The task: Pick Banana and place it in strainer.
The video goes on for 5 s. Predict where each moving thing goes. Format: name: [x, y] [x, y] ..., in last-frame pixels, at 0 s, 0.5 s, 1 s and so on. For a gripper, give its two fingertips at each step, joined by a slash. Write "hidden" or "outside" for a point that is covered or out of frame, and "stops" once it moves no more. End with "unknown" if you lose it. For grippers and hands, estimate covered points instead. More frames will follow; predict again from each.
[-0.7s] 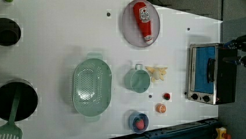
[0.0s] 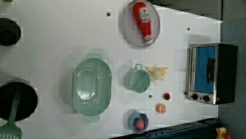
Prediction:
peeled toy banana: [156, 73] [156, 73] [156, 73] [156, 73] [157, 73] [158, 73] [173, 71] [210, 67] [207, 66] [142, 83] [101, 91]
black robot gripper: outside outside outside [161, 69]/[169, 81] [159, 70]/[166, 79] [158, 72]/[163, 77] [172, 71]/[177, 76] [209, 67]/[215, 73] [205, 68]/[212, 74] [139, 85]/[147, 92] [97, 92]/[104, 98]

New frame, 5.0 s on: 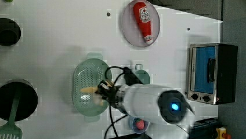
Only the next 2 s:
peeled toy banana: [98, 92] [92, 80] [90, 77] stops
black robot gripper: [95, 92]/[101, 98] [95, 86]/[102, 89] [114, 72]/[126, 87] [177, 67]/[189, 87] [229, 65]/[238, 87]

